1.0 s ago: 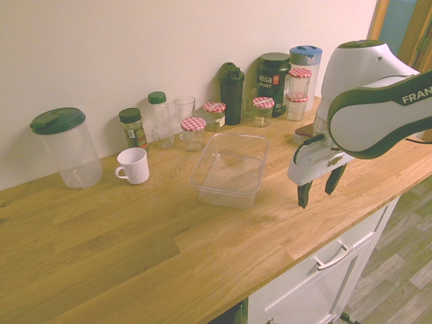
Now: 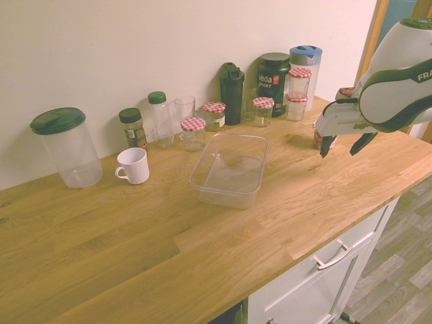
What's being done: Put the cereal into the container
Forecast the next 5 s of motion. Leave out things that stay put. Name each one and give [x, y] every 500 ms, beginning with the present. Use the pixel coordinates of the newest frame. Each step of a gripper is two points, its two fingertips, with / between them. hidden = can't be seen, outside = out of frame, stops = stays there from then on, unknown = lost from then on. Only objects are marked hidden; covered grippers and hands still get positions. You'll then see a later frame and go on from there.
small cereal cup: [327, 136] [327, 136] [327, 136] [325, 135] [322, 132] [322, 129] [324, 124] [325, 118] [297, 129] [267, 142] [257, 152]
robot gripper: [323, 157]/[352, 155] [320, 144]/[348, 144] [319, 143]/[346, 142] [313, 140]/[338, 140] [310, 136]/[334, 137] [311, 133]/[334, 134] [314, 128]/[335, 127] [317, 124]/[336, 121] [291, 138]/[307, 129] [262, 153]/[275, 139] [253, 164]/[266, 148]

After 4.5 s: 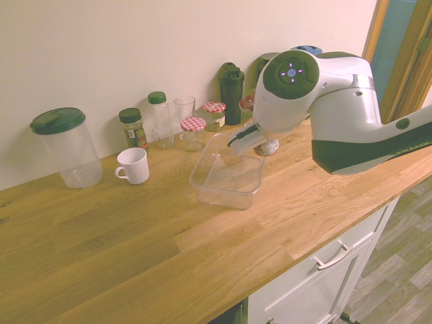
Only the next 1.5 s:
small cereal cup: [265, 142] [256, 152] [247, 162] [243, 165]
robot gripper: [261, 154]/[273, 140] [252, 164]/[265, 149] [244, 175]/[257, 158] [241, 178]/[255, 160]

